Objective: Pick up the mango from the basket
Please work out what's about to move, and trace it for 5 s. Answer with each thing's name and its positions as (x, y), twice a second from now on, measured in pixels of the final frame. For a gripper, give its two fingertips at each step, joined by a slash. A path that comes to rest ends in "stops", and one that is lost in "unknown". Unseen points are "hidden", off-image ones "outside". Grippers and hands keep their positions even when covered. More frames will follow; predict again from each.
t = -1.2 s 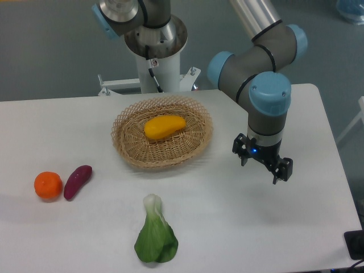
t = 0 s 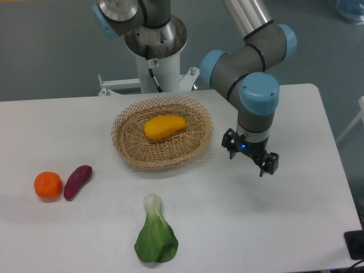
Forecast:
yellow mango: (164, 127) (164, 127) (164, 127) (164, 127) (164, 127) (164, 127) (164, 127) (164, 127) (164, 127) (167, 130) (175, 134)
gripper: (262, 174)/(234, 158) (246, 169)/(220, 153) (227, 161)/(203, 144) (204, 153)/(183, 135) (189, 147)/(169, 127) (178, 139)/(160, 119) (170, 138)/(153, 117) (166, 138)/(150, 117) (165, 141)/(149, 121) (162, 140)/(154, 130) (169, 146)/(160, 136)

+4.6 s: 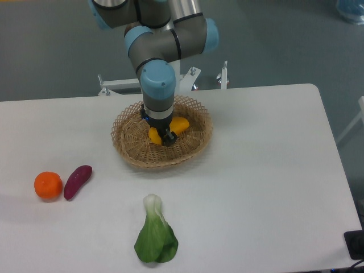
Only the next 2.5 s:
yellow mango: (168, 130) (177, 135) (193, 138) (215, 141) (233, 148) (247, 157)
gripper: (163, 141)/(156, 131) (172, 147)/(163, 137) (189, 151)/(179, 141) (212, 154)/(200, 145) (235, 161)/(222, 153) (248, 172)/(234, 163)

